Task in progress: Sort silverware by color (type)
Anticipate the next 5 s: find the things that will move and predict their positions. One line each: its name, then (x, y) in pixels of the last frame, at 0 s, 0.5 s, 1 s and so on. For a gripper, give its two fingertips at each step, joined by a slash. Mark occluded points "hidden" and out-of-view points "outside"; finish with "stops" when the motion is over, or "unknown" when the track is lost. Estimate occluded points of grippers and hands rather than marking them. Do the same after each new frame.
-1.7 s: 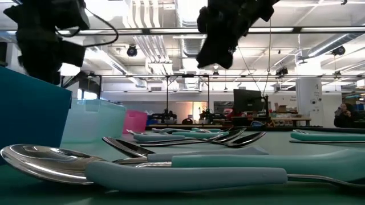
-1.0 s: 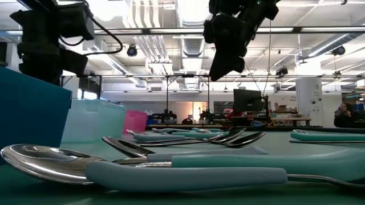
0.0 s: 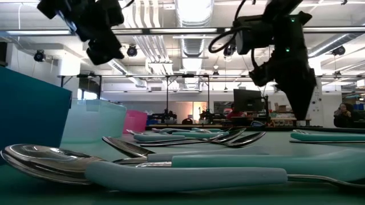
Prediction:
teal-handled spoon: (338, 137) (338, 137) (336, 137) (335, 137) (335, 137) (332, 136) (289, 107) (199, 40) (167, 36) (162, 38) (135, 36)
robot's left gripper: (121, 57)/(119, 48) (126, 43)/(123, 34) (124, 45)/(121, 36) (124, 46)/(121, 37) (124, 46)/(121, 37) (125, 45)/(122, 36) (138, 41)/(135, 32) (145, 24)/(141, 14) (164, 19)/(160, 11) (171, 18)/(170, 16) (151, 16)/(149, 13)
robot's right gripper: (303, 119)/(305, 119) (318, 126)/(319, 126) (318, 135)/(320, 135) (315, 132)/(316, 132) (319, 140)/(320, 139) (319, 143)/(319, 142) (270, 106)/(270, 106) (175, 18)/(176, 20) (153, 4)/(155, 7) (153, 4)/(154, 7) (161, 13)/(166, 20)

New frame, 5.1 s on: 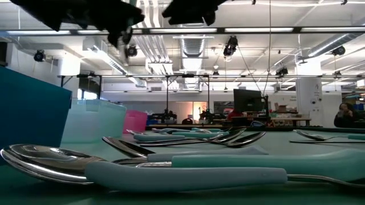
teal-handled spoon: (128, 35) (77, 32) (44, 10) (24, 27) (14, 31) (7, 34) hidden hidden hidden hidden hidden
robot's left gripper: (141, 17)/(140, 15) (101, 16)/(99, 13) (60, 11)/(59, 7) (22, 34)/(21, 30) outside outside outside outside (88, 50)/(82, 29) (125, 29)/(123, 12) (133, 4)/outside
robot's right gripper: (166, 18)/(171, 24) (191, 42)/(197, 39) (199, 51)/(206, 49) (216, 65)/(222, 61) (216, 72)/(222, 71) (216, 72)/(221, 71) (218, 73)/(224, 72) (229, 80)/(234, 78) (240, 96)/(245, 94) (216, 106)/(221, 107) (198, 119)/(201, 119)

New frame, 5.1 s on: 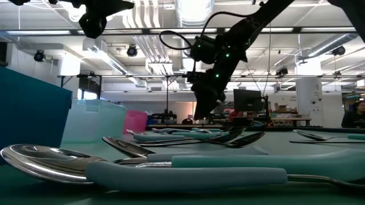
gray-blue-handled spoon: (182, 131) (182, 131) (182, 131) (184, 129) (179, 118) (162, 96) (142, 75) (129, 58) (127, 51) (126, 47) (126, 46)
robot's left gripper: (133, 5)/outside (127, 1)/outside outside outside (106, 3)/outside (105, 22)/(106, 16) (104, 29)/(106, 23) (107, 40)/(111, 35) (113, 41)/(118, 36) (116, 37)/(118, 34) (119, 29)/(119, 28)
robot's right gripper: (195, 121)/(199, 120) (183, 129)/(187, 128) (185, 133)/(188, 131) (187, 137)/(189, 136) (181, 121)/(182, 121) (161, 97)/(161, 98) (140, 72)/(140, 72) (129, 61)/(130, 61) (125, 48)/(125, 48) (123, 46)/(123, 46) (124, 44)/(124, 45)

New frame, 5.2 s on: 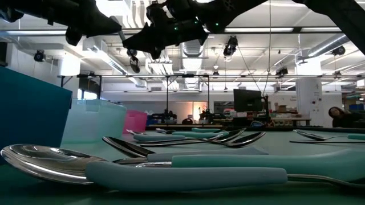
gray-blue-handled spoon: (126, 45) (127, 46) (123, 55) (119, 64) hidden hidden hidden hidden hidden hidden hidden
all-metal spoon: hidden hidden hidden hidden hidden hidden hidden hidden (198, 132) (198, 132) (185, 110)
robot's left gripper: (120, 28)/(120, 28) (121, 31)/(122, 29) (122, 30)/(122, 29) (117, 49)/(118, 49) (106, 89)/(106, 89) (112, 95)/(116, 95) (134, 74)/(137, 71) (136, 71)/(138, 67) (136, 70)/(138, 67) (136, 71)/(138, 66) (137, 73)/(138, 68)
robot's right gripper: (124, 45)/(124, 45) (124, 47)/(124, 48) (124, 47)/(125, 48) (143, 55)/(144, 60) (180, 90)/(182, 92) (198, 97)/(200, 99) (196, 112)/(198, 113) (191, 128)/(193, 128) (197, 143)/(199, 143) (197, 137)/(197, 137) (192, 113)/(192, 113)

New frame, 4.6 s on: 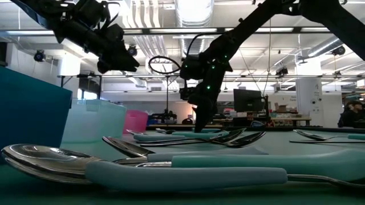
all-metal spoon: (200, 132) (182, 104) (164, 79) (151, 67) (149, 62) (142, 50) (135, 38) (81, 59) (40, 72) hidden hidden
robot's left gripper: (136, 71)/(138, 66) (136, 72)/(137, 67) (130, 58)/(130, 52) (131, 56)/(131, 50) (134, 49)/(133, 46) (134, 48)/(134, 48) (123, 25)/(123, 25) (91, 54)/(91, 54) (49, 70)/(49, 70) (65, 74)/(65, 73) (78, 73)/(75, 62)
robot's right gripper: (197, 133)/(198, 133) (188, 107)/(188, 107) (155, 73)/(155, 73) (146, 62)/(146, 62) (143, 59)/(144, 59) (144, 54)/(145, 54) (146, 50)/(147, 51) (151, 57)/(152, 59) (184, 86)/(185, 88) (206, 96)/(207, 97) (200, 98)/(201, 100)

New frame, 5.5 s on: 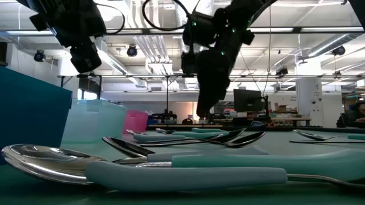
teal-handled spoon: (179, 134) (177, 134) (173, 135) (171, 135) (171, 135) (171, 134) (167, 113) (154, 75) (151, 59) (147, 43) (145, 33)
robot's left gripper: (94, 57)/(89, 45) (98, 53)/(92, 41) (98, 53)/(92, 41) (98, 53)/(92, 41) (98, 53)/(92, 41) (96, 61)/(90, 49) (111, 57)/(104, 47) (133, 62)/(133, 58) (144, 38)/(147, 34) (143, 31)/(146, 27) (146, 30)/(146, 29)
robot's right gripper: (199, 114)/(200, 116) (196, 133)/(194, 132) (191, 132)/(190, 132) (187, 128)/(185, 128) (186, 136)/(185, 135) (183, 141)/(183, 140) (177, 114)/(177, 113) (162, 73)/(163, 73) (150, 43)/(152, 44) (145, 34)/(146, 34) (144, 34)/(145, 34)

